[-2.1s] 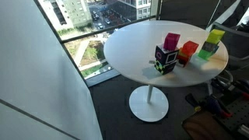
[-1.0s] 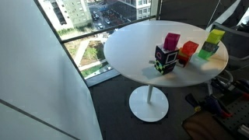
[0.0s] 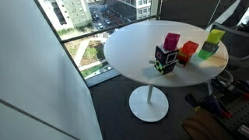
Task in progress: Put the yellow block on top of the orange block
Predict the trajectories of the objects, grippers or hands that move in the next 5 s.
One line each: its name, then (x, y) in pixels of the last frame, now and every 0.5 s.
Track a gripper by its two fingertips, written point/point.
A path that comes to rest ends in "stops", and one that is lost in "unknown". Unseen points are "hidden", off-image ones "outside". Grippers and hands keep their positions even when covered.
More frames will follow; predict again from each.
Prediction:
gripper: outside outside/(240, 1) outside/(241, 3) outside/(242, 5) outside/(241, 6) (247, 3)/(239, 7) (239, 9)/(230, 14) (235, 14)/(225, 21) (234, 20)/(222, 26) (231, 23)/(220, 29) (227, 26)/(216, 32)

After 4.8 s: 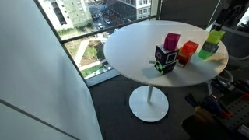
translucent yellow block: (215, 37) (215, 37) (215, 37) (215, 37) (215, 37) (214, 36) (212, 31) (209, 28) (205, 26) (205, 24) (205, 23)
gripper: (229, 25)/(218, 31) (226, 28)/(215, 33) (222, 30)/(213, 35) (221, 32)/(212, 37) (218, 36)/(212, 39) (216, 35)/(212, 38) (214, 30)/(209, 33) (211, 27)/(207, 30) (207, 25)/(203, 28) (207, 22)/(203, 26) (207, 22)/(203, 26)

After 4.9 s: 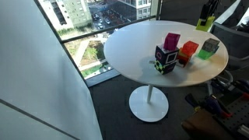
translucent yellow block: (205, 23) (205, 23) (205, 23) (203, 24) (201, 27) (199, 30) (196, 34) (195, 36) (194, 37) stops
gripper: (207, 22)/(203, 26) (207, 22)/(202, 26) (207, 22)/(202, 25) (206, 23)/(201, 27) (203, 25)/(199, 29) (201, 30)/(196, 33) (198, 33)/(193, 36) (197, 34)/(192, 38) (196, 35)/(191, 39) (197, 36)/(191, 40) (197, 37)/(192, 41)

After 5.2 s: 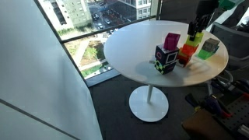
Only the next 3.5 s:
gripper: (197, 38)/(192, 41) (198, 37)/(191, 41) (199, 33)/(189, 40) (197, 29)/(187, 35) (199, 22)/(189, 27) (211, 14)/(200, 19) (228, 5)/(216, 10) outside

